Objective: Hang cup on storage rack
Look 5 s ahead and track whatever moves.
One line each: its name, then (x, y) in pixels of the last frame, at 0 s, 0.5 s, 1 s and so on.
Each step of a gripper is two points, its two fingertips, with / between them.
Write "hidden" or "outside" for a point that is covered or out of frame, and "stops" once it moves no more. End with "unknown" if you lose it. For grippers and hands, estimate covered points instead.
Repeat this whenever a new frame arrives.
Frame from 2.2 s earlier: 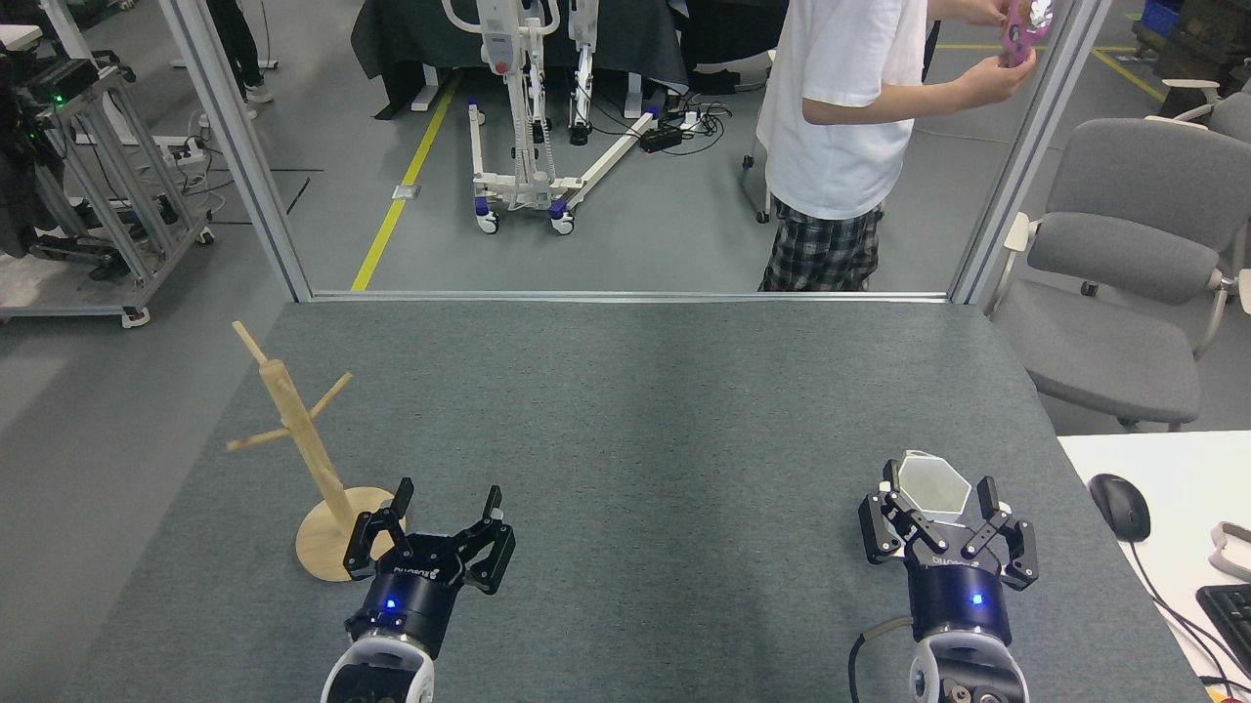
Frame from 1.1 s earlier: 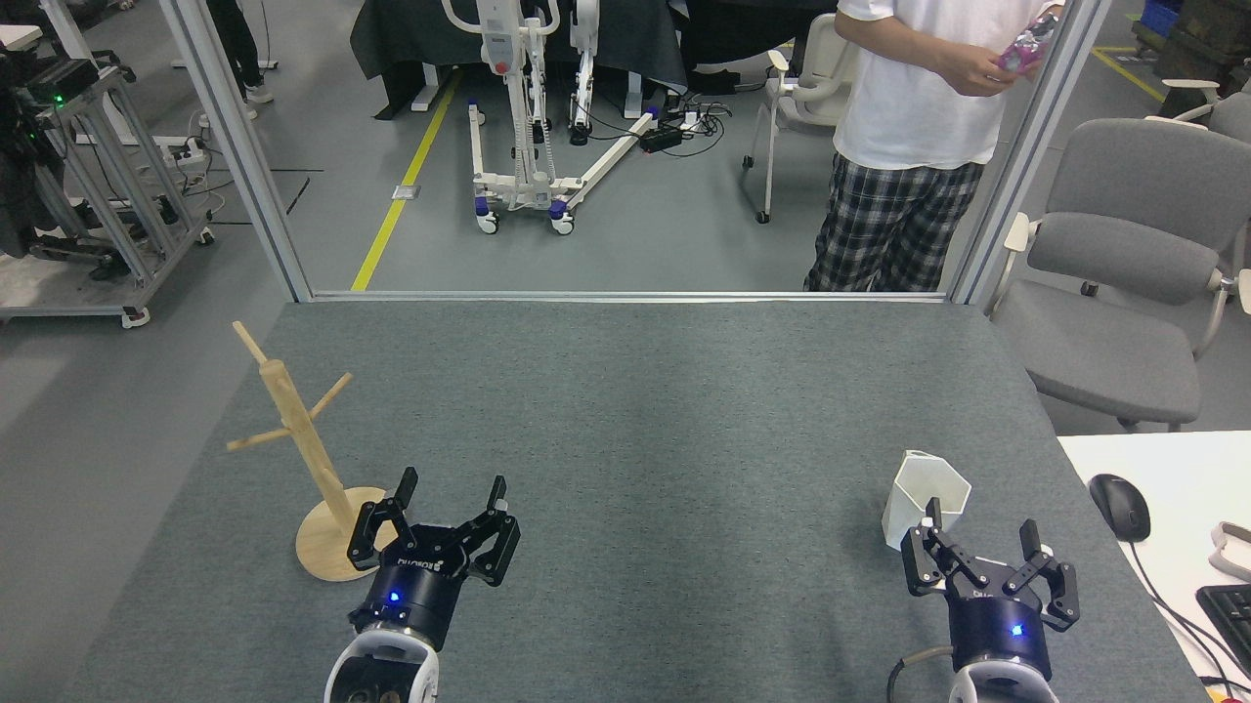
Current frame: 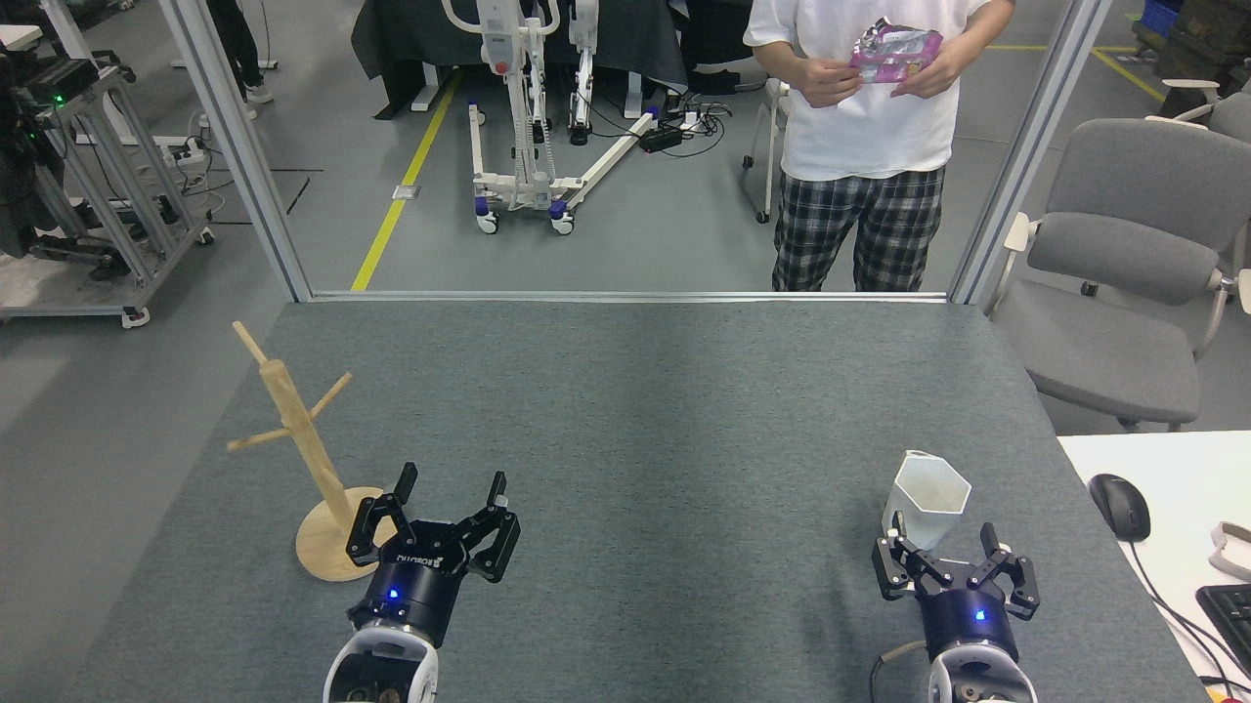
white hexagonal cup: (925, 502) (925, 502) (925, 501) (925, 499) (924, 497) (918, 493) (918, 458) (924, 401) (923, 341) (866, 321) (815, 336)
robot's left gripper: (422, 464)/(502, 473) (418, 454)/(500, 463) (414, 450)/(496, 459) (413, 453)/(495, 463) (412, 453)/(494, 463) (411, 456)/(494, 465) (411, 456)/(493, 466) (411, 456)/(493, 466) (430, 444)/(513, 461) (596, 457)/(674, 508) (644, 413)/(714, 470)
robot's right gripper: (985, 530)/(904, 520) (976, 512)/(896, 503) (964, 493)/(888, 483) (974, 488)/(898, 480) (969, 479)/(895, 471) (948, 481)/(892, 476) (936, 467)/(906, 465) (938, 384)/(912, 382) (949, 315)/(921, 311) (885, 305)/(856, 300) (839, 320)/(810, 315)

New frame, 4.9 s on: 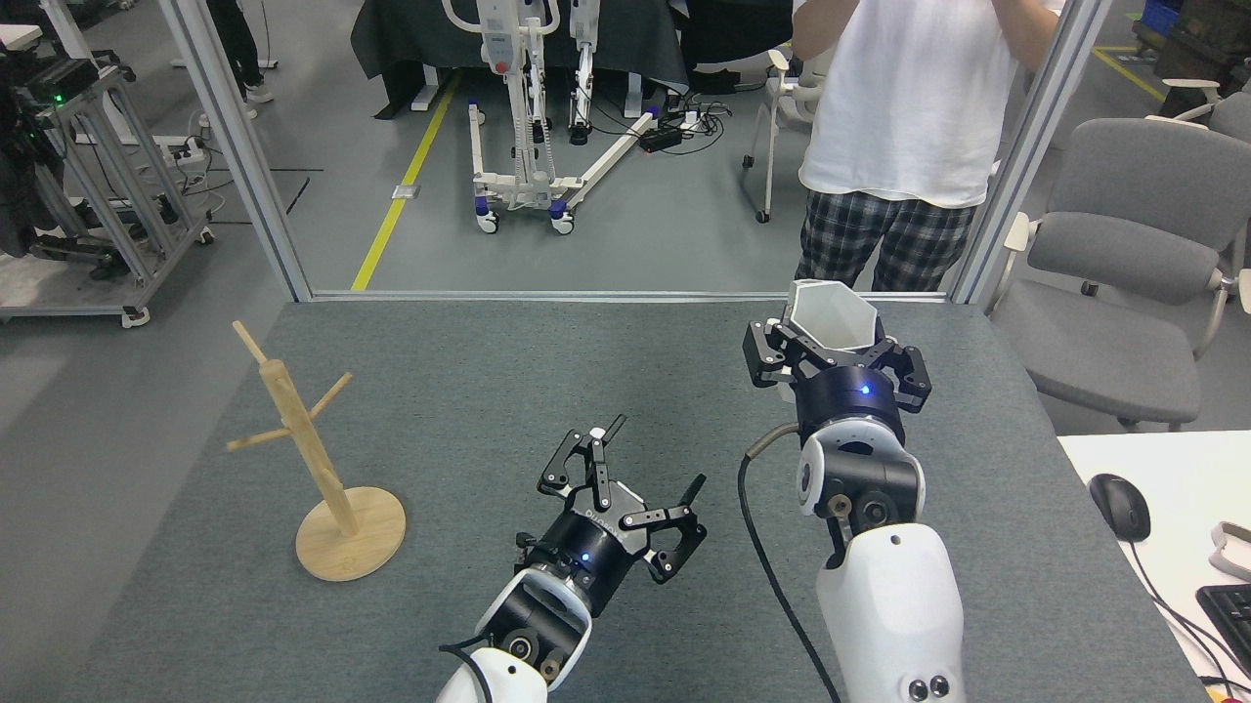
white hexagonal cup: (827, 334) (751, 346) (718, 378) (714, 388) (706, 396) (691, 413) (673, 420) (633, 408) (552, 299) (300, 195) (117, 210)
robot's left gripper: (634, 420)/(705, 474) (697, 406)/(759, 471) (684, 383)/(747, 442) (707, 399)/(730, 420) (713, 414)/(713, 414) (714, 429)/(714, 429) (697, 432)/(697, 432) (669, 425)/(669, 425) (596, 283)/(596, 283) (353, 186)/(353, 186) (170, 213)/(170, 213)
robot's right gripper: (846, 317)/(817, 312) (771, 329)/(742, 325) (738, 365)/(709, 362) (726, 379)/(697, 375) (735, 385)/(685, 378) (741, 396)/(652, 387) (750, 384)/(664, 362) (862, 356)/(786, 310) (1004, 405)/(934, 386) (998, 467)/(934, 458) (1003, 489)/(936, 480)

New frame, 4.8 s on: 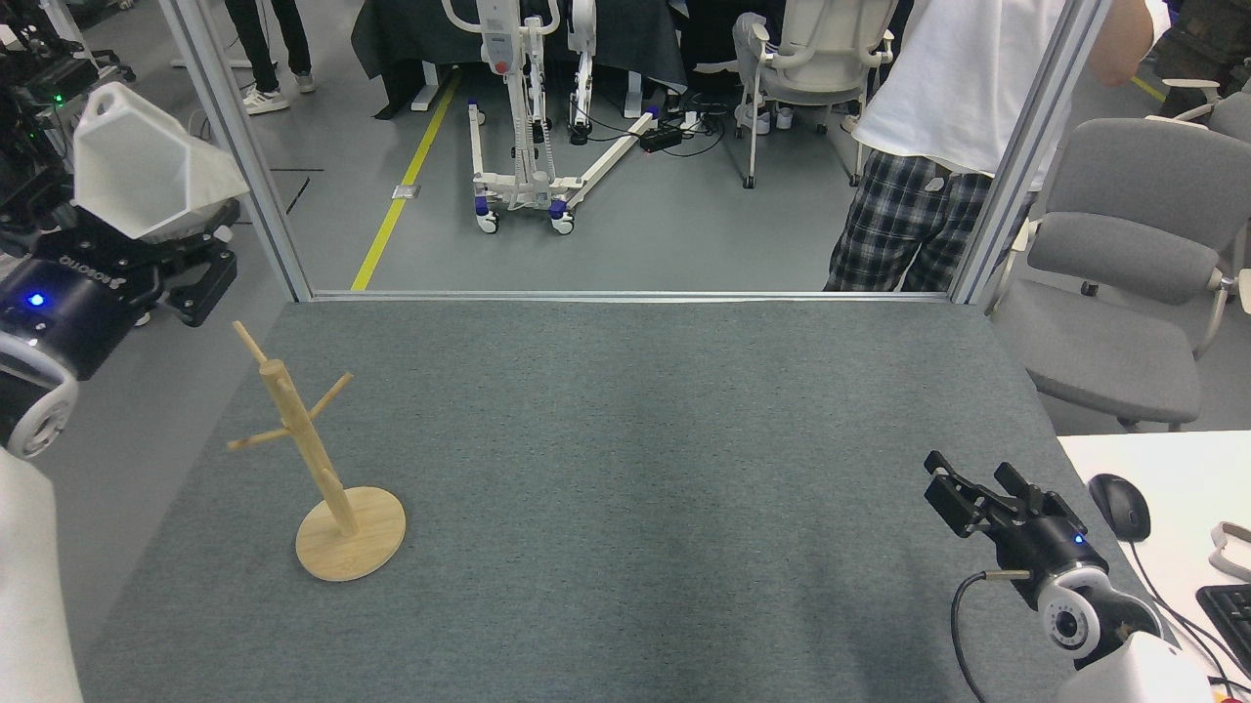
white hexagonal cup: (152, 168) (59, 276) (52, 397) (113, 467) (177, 500) (211, 488) (230, 492) (253, 497) (271, 488) (281, 484) (291, 485)
robot's left gripper: (206, 175)/(206, 175) (108, 272)/(108, 272) (88, 390)/(88, 390) (142, 489)/(142, 489) (196, 495)/(196, 495) (224, 481)/(224, 481) (235, 490)/(235, 490) (251, 493)/(251, 493) (250, 459)/(286, 511) (245, 457)/(293, 519) (256, 476)/(307, 537)
robot's right gripper: (1000, 472)/(935, 463) (1020, 493)/(947, 481) (984, 433)/(904, 435) (948, 456)/(867, 461) (940, 497)/(862, 499) stops

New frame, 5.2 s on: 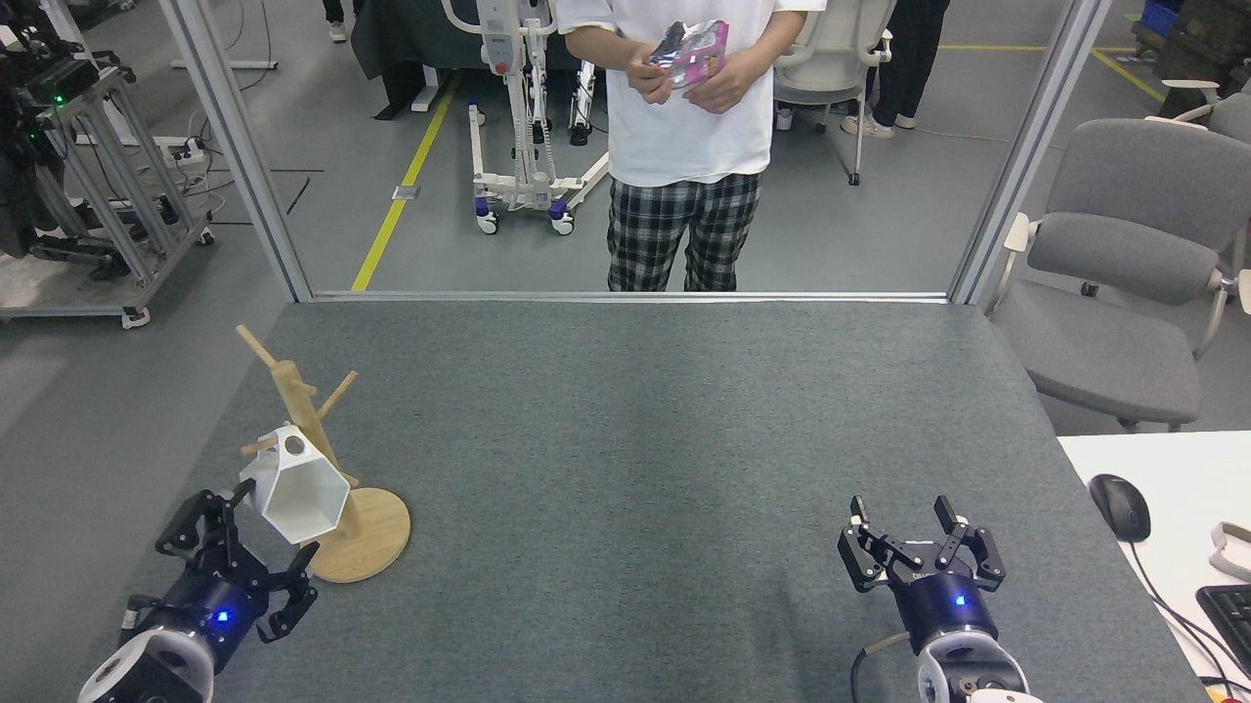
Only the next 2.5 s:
robot's left gripper: (264, 497)/(320, 553) (246, 545)/(305, 597) (346, 593)/(402, 648) (496, 525)/(561, 570) (525, 444)/(603, 467) (504, 424)/(585, 436)
robot's right gripper: (939, 502)/(862, 503) (940, 491)/(863, 493) (940, 491)/(863, 492) (939, 480)/(862, 482) (918, 413)/(835, 414) (920, 432)/(837, 430)

